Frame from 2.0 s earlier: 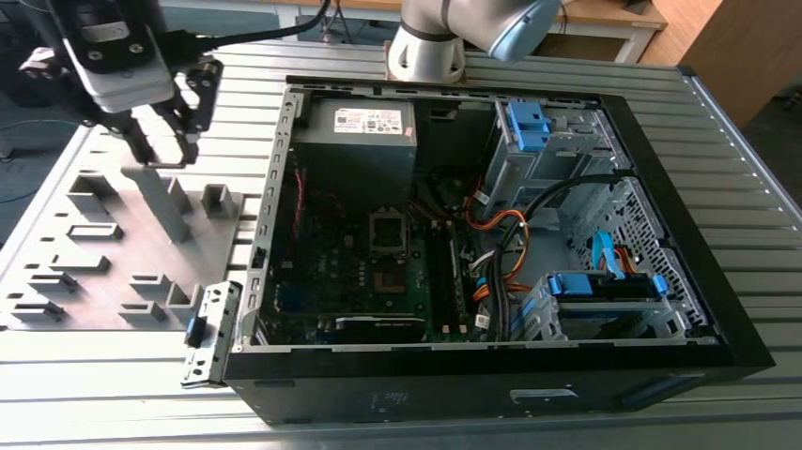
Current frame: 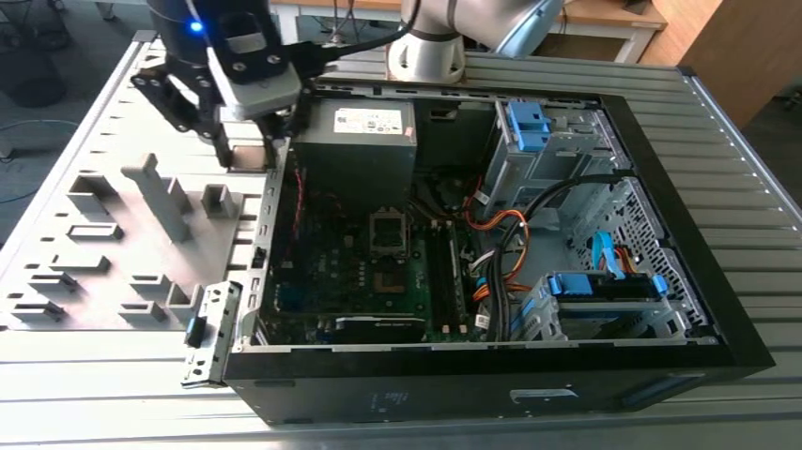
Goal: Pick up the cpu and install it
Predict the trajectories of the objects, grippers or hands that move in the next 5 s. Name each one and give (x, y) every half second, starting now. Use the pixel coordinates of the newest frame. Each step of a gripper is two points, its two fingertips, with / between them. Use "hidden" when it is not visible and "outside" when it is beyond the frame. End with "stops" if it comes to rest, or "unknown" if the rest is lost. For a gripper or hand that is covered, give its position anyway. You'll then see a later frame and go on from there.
square silver CPU: (248, 157) (269, 160) (290, 161) (311, 162) (330, 163) (347, 164) (363, 165) (371, 165) (376, 166) (381, 167) (383, 169)
gripper: (273, 162)/(232, 160) (293, 163)/(253, 162) (314, 165)/(274, 163) (334, 166)/(295, 165) (354, 168)/(315, 166) (369, 168)/(331, 166) (384, 168)/(346, 167) (395, 169)/(357, 167) (396, 169)/(358, 167) (402, 170)/(364, 169) (402, 172)/(364, 171)

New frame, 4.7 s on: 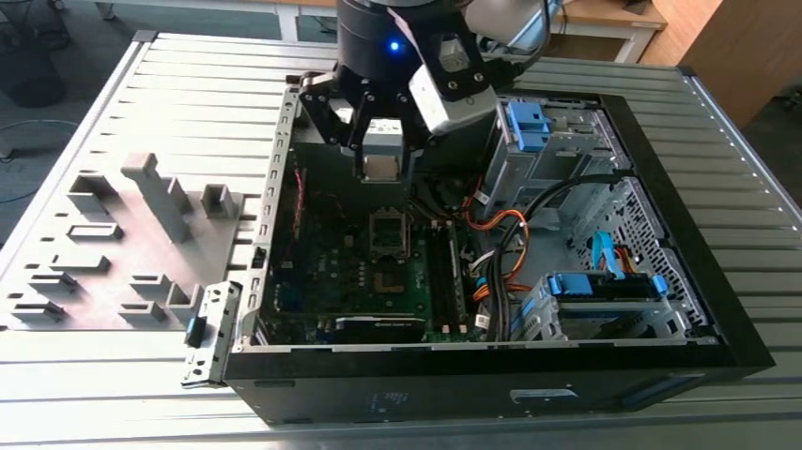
square silver CPU: (381, 167) (385, 170) (388, 173) (391, 176) (390, 180) (392, 181) stops
gripper: (402, 170)/(364, 170) (404, 173)/(366, 172) (410, 175)/(373, 174) (411, 179)/(374, 178) (410, 183)/(374, 181) (412, 184)/(376, 183) stops

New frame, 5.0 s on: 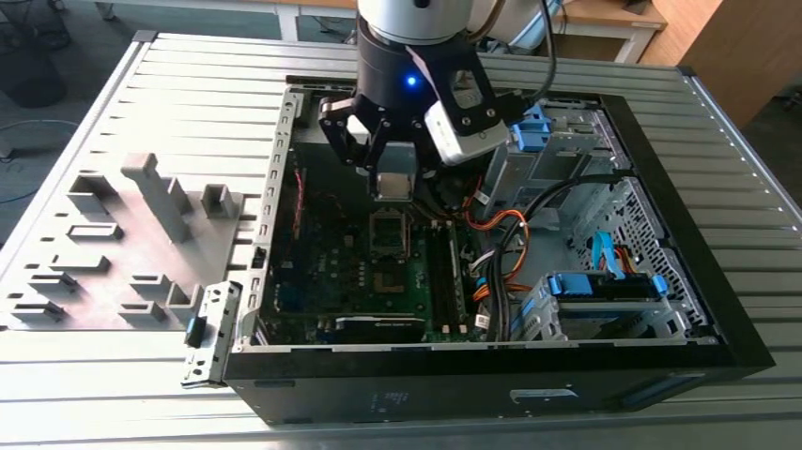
square silver CPU: (393, 186) (393, 190) (392, 195) (391, 201) (390, 207) (389, 213) (388, 218) (387, 222) (386, 227) (386, 231) (386, 235)
gripper: (414, 189)/(377, 188) (413, 193)/(377, 192) (413, 197)/(376, 196) (411, 203)/(375, 202) (410, 209)/(375, 208) (409, 214)/(374, 213) (408, 219)/(373, 218) (406, 225)/(372, 224) (406, 230)/(372, 229) (405, 235)/(372, 235) (404, 240)/(371, 239)

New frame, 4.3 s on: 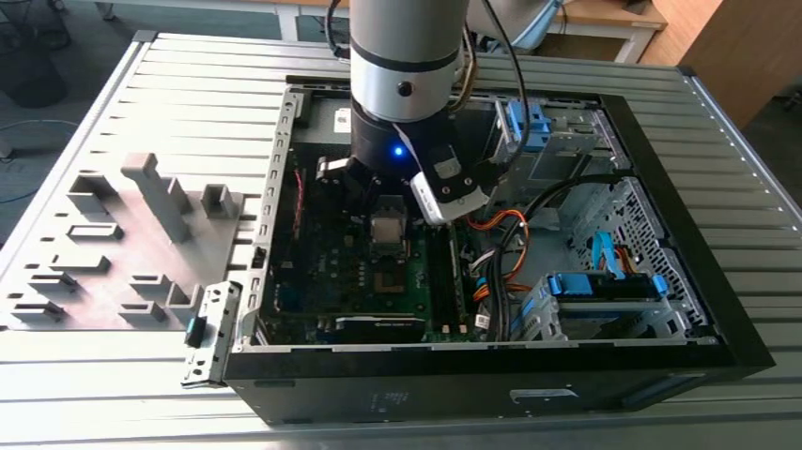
square silver CPU: (386, 230) (386, 233) (385, 237) (385, 240) (385, 244) stops
gripper: (405, 233)/(372, 232) (405, 238)/(371, 237) (404, 243)/(371, 242) (403, 246)/(371, 246) stops

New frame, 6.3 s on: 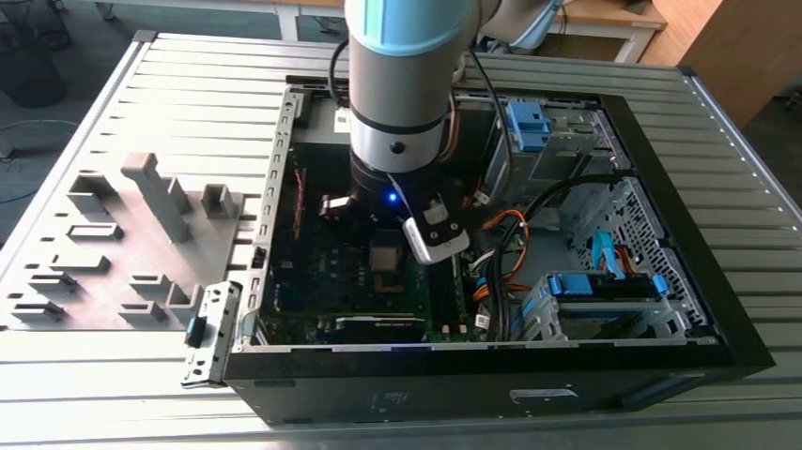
gripper: (402, 261)/(370, 260) (401, 264)/(370, 263) (401, 264)/(370, 263) (401, 266)/(370, 265) (401, 268)/(370, 267) (400, 270)/(370, 269) (401, 272)/(371, 271) stops

